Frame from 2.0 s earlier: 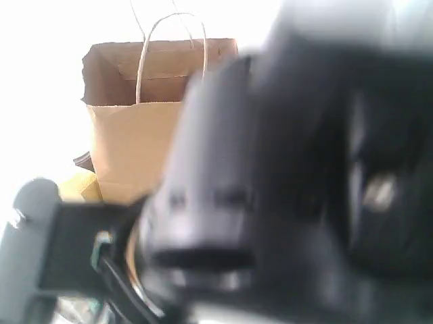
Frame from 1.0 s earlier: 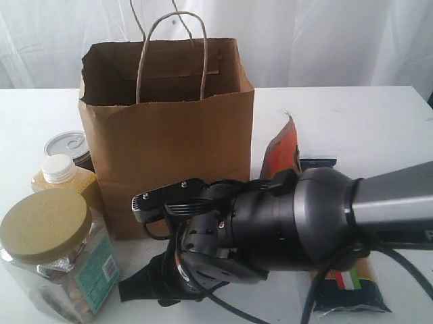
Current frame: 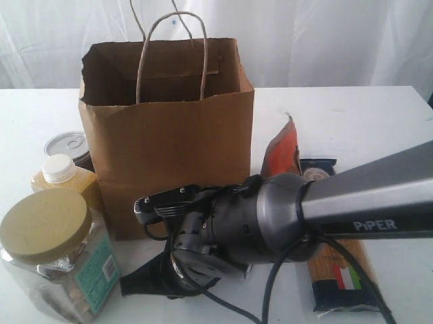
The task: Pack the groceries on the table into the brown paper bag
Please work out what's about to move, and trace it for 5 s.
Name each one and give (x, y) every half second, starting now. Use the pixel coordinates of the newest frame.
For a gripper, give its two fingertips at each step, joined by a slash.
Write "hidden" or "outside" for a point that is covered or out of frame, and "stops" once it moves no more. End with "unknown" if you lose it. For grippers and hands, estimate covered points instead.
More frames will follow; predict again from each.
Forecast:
robot's right gripper: (172, 282)/(186, 278) (129, 250)/(140, 244) (72, 61)/(86, 56) (108, 21)/(119, 17) (91, 29)/(134, 10) (53, 12)/outside (171, 85)/(173, 83) (254, 190)/(254, 190) (263, 188)/(263, 188) (363, 56)/(363, 56) outside

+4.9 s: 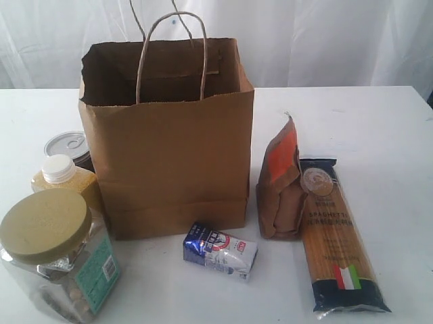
robot's left gripper: outside outside outside outside outside outside outside outside/(25, 257) outside/(62, 204) (0, 199)/(62, 215) (7, 184)/(69, 217)
robot's right gripper: outside outside (412, 258)/(412, 258) (411, 264)/(412, 264) stops

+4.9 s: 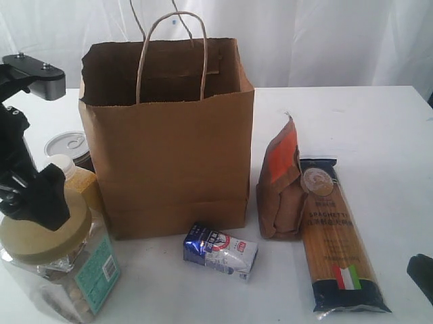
clear nut jar with gold lid: (60, 255) (60, 255) (60, 255) (61, 255) (60, 256) (46, 231) (30, 163) (37, 94) (55, 38) (97, 25) (149, 38)
robot's left gripper: (6, 184)/(67, 216) (13, 188)/(77, 219) (14, 195)/(79, 225) (21, 208)/(85, 237) (24, 213)/(87, 241) outside/(55, 250) outside/(49, 117) outside/(29, 39) outside outside outside

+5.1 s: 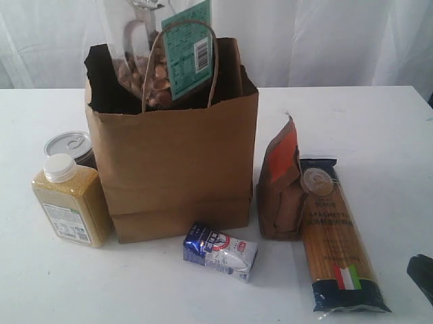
clear nut jar with gold lid: (157, 39) (159, 71) (161, 103) (168, 118) (167, 131) (166, 142) (163, 150) (162, 150) (159, 145) (156, 141) (157, 139)
robot's left gripper: outside outside/(181, 26) (144, 59)/(174, 97) (157, 71)/(183, 109) (160, 86)/(185, 123) (163, 103)/(189, 137) (153, 107)/(182, 140) (145, 109)/(183, 137) (141, 109)/(180, 136) (130, 99)/(173, 127) (134, 98)/(177, 124)
robot's right gripper: (411, 264)/(411, 264) (411, 264)/(411, 264) (411, 264)/(411, 264) (411, 264)/(411, 264) (411, 264)/(411, 264) (411, 264)/(411, 264) (411, 264)/(411, 264) (411, 264)/(411, 264) (411, 264)/(411, 264) (411, 264)/(411, 264) (412, 255)/(412, 255)

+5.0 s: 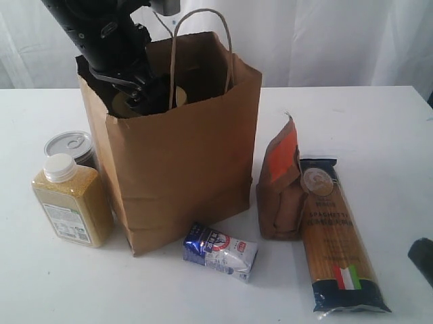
clear nut jar with gold lid: (157, 139) (157, 138) (158, 138) (158, 138) (158, 138) (154, 137) (146, 128) (157, 146) (169, 167) hidden hidden
brown paper bag: (170, 138) (170, 138) (170, 138) (169, 138) (167, 139) (166, 138) (159, 137) (165, 139) (174, 140) stops
robot's left gripper: (134, 98)/(177, 124) (136, 98)/(178, 124) (137, 97)/(176, 126) (140, 96)/(177, 127) (141, 96)/(177, 127) (137, 94)/(174, 126) (124, 77)/(160, 113) (124, 82)/(160, 118) (122, 79)/(158, 115) (92, 52)/(136, 90) (103, 61)/(105, 62)
robot's right gripper: (413, 250)/(413, 249) outside (301, 7)/(301, 7) (237, 9)/(237, 9) (193, 68)/(193, 68) (164, 74)/(164, 74) (145, 67)/(145, 67) (147, 42)/(147, 42) (173, 63)/(173, 63) (181, 21)/(181, 21) (184, 4)/(185, 4)

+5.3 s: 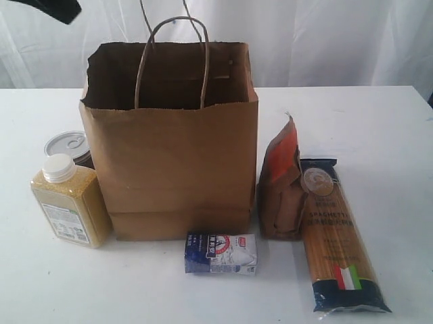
robot's left gripper: (62, 5)/(65, 7) outside outside outside/(9, 191) (18, 144)/(24, 209) (40, 144)/(44, 205) (61, 145)/(63, 200) (68, 137)/(70, 208) (67, 150)/(68, 218) (47, 106)/(59, 179) (27, 113)/(45, 185)
robot's right gripper: outside outside (301, 11)/(301, 11) outside outside outside outside outside outside outside outside

